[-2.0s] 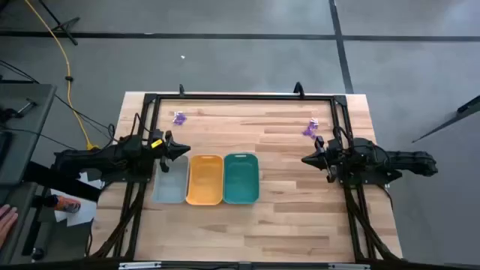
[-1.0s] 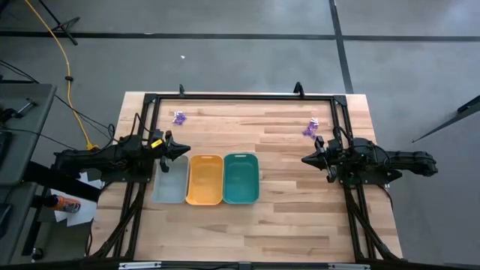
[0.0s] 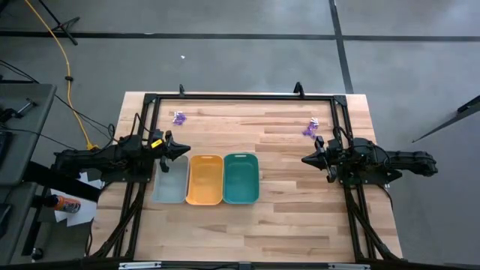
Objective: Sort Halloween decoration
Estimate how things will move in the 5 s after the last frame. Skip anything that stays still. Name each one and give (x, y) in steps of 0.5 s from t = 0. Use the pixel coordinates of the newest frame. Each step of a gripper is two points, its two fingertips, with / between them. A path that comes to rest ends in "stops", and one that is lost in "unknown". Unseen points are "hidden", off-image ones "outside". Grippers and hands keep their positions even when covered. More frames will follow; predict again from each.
small purple Halloween decoration: (313, 126) (313, 126) (313, 126) (313, 126) hidden (313, 126) (313, 126) (313, 126) (313, 126) (313, 126) (285, 130)
robot's right gripper: (301, 161)/(301, 161) (301, 160)/(301, 160) (301, 160)/(301, 160) (314, 129)/(314, 129) (308, 116)/(308, 116) (313, 122)/(314, 122) (315, 125)/(322, 127) (315, 125)/(320, 127) (316, 127)/(320, 128) (318, 128)/(318, 128) (291, 118)/(291, 118)

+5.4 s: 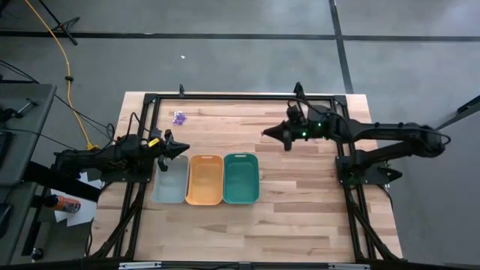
small purple Halloween decoration: (263, 133) (244, 148) (205, 163) (171, 181) (167, 185) hidden hidden (184, 181) stops
robot's left gripper: (190, 147)/(190, 147) (177, 131)/(177, 131) (167, 115)/(167, 115) (166, 115)/(166, 115) (166, 115)/(166, 115) (166, 115)/(166, 115) (174, 118)/(174, 118) (194, 126)/(194, 126) (170, 122)/(173, 125) (172, 121)/(176, 126) (172, 123)/(176, 129)
robot's right gripper: (263, 132)/(263, 132) (247, 148)/(247, 148) (205, 163)/(205, 163) (172, 179)/(172, 179) (172, 187)/(172, 183) (192, 175)/(193, 166) (258, 168)/(258, 161) (287, 154)/(290, 149) (284, 144)/(286, 140) stops

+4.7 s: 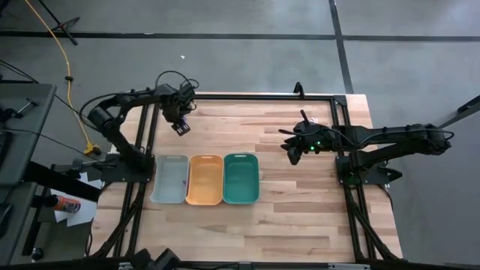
small purple Halloween decoration: hidden hidden hidden hidden hidden hidden (183, 116) (195, 114) (190, 131) (175, 167) hidden
robot's left gripper: (171, 123)/(175, 128) (172, 124)/(175, 129) (174, 119)/(176, 125) (174, 117)/(176, 124) (174, 120)/(176, 124) (174, 122)/(175, 122) (184, 109)/(184, 109) (188, 118)/(188, 118) (188, 129)/(188, 129) (171, 169)/(171, 169) (174, 172)/(174, 172)
robot's right gripper: (281, 146)/(285, 142) (282, 145)/(285, 141) (282, 144)/(285, 140) (282, 143)/(285, 140) (282, 143)/(285, 139) (282, 143)/(285, 139) (278, 140)/(281, 136) (269, 137)/(270, 131) stops

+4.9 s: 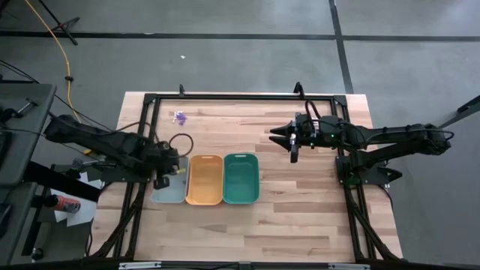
small purple Halloween decoration: hidden hidden hidden hidden hidden (310, 128) (310, 128) (310, 128) (310, 128) (310, 128) (296, 123)
robot's left gripper: (173, 171)/(173, 171) (175, 173)/(175, 173) (179, 172)/(179, 172) (176, 172)/(177, 178) (199, 130)/(202, 138) (211, 109)/(215, 115) (206, 94)/(210, 100) stops
robot's right gripper: (269, 138)/(271, 132) (270, 140)/(271, 134) (270, 140)/(272, 135) (270, 140)/(272, 135) (270, 135)/(272, 130) (301, 115)/(307, 114) (312, 120)/(318, 122) (310, 123)/(315, 126) (309, 126)/(314, 128) (312, 126)/(312, 126) (301, 112)/(301, 112)

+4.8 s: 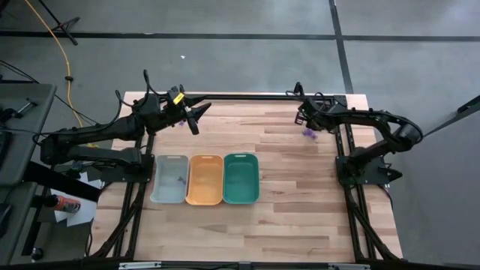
small purple Halloween decoration: (308, 127) (278, 116) (254, 128) (243, 138) (240, 129) (240, 121) (240, 116) (240, 114) (240, 114) (240, 111) (232, 112)
robot's left gripper: (207, 97)/(211, 103) (219, 110)/(221, 118) (238, 123)/(238, 132) (239, 130)/(239, 139) (239, 130)/(240, 139) (238, 121)/(240, 130) (238, 115)/(240, 124) (239, 113)/(241, 122) (239, 111)/(241, 116) (240, 114)/(240, 114) (236, 107)/(236, 107)
robot's right gripper: (311, 124)/(311, 124) (278, 109)/(278, 109) (254, 128)/(254, 128) (245, 139)/(245, 139) (243, 130)/(243, 130) (243, 120)/(243, 120) (243, 118)/(243, 118) (243, 116)/(243, 116) (243, 116)/(243, 116) (243, 116)/(243, 116) (246, 110)/(247, 106)

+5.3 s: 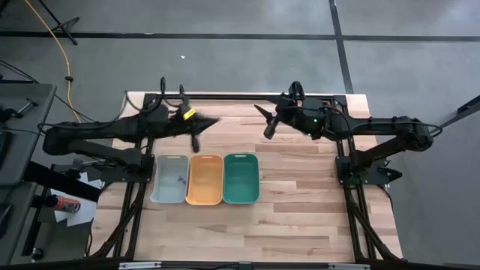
small purple Halloween decoration: (220, 119) hidden hidden hidden hidden (175, 181) stops
robot's left gripper: (214, 123)/(214, 123) (172, 172)/(172, 172) (168, 177)/(168, 178) (184, 163)/(187, 169) (210, 101)/(213, 110) (216, 102)/(218, 109) (216, 101)/(218, 108) (215, 99)/(218, 106) stops
robot's right gripper: (256, 105)/(262, 96) (263, 103)/(269, 95) (264, 104)/(270, 95) (269, 101)/(275, 92) (280, 106)/(285, 98) (279, 106)/(284, 97) (291, 107)/(298, 104) (309, 130)/(316, 128) (307, 128)/(313, 127) (308, 130)/(312, 129) (310, 126)/(311, 126)

